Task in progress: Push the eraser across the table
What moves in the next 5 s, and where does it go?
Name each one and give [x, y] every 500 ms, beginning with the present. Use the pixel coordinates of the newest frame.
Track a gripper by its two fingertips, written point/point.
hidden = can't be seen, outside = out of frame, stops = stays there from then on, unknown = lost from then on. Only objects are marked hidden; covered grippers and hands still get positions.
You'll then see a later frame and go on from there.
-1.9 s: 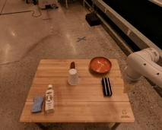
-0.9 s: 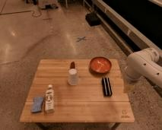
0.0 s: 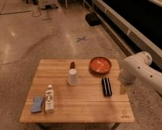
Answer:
robot's right gripper: [119, 94]/[115, 79] [114, 94]/[111, 82] [112, 92]/[109, 83] [110, 91]/[108, 84] [109, 91]/[107, 84] [109, 88]/[108, 86] [112, 82]/[112, 81] [113, 81]/[113, 80] [113, 83]/[113, 82] [112, 85]/[112, 84] [111, 84]/[111, 83]

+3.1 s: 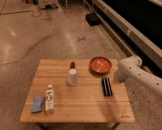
robot's right gripper: [112, 82]/[112, 81] [113, 81]/[113, 81] [113, 83]/[113, 82] [112, 85]/[112, 84] [111, 84]/[111, 83] [110, 84]/[110, 83] [110, 84]/[109, 83] [109, 84]/[108, 83] [107, 83]/[107, 82] [104, 84]/[104, 83] [105, 83]/[105, 82]

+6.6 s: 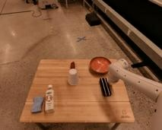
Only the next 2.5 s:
black eraser with white stripes: [105, 87] [105, 87] [104, 87] [103, 88] [102, 88] [101, 89]
robot's right gripper: [108, 83]/[107, 82] [106, 82]/[106, 82] [106, 82]/[105, 82] [104, 82]/[103, 82] [102, 83]/[101, 82] [100, 82]/[100, 81]

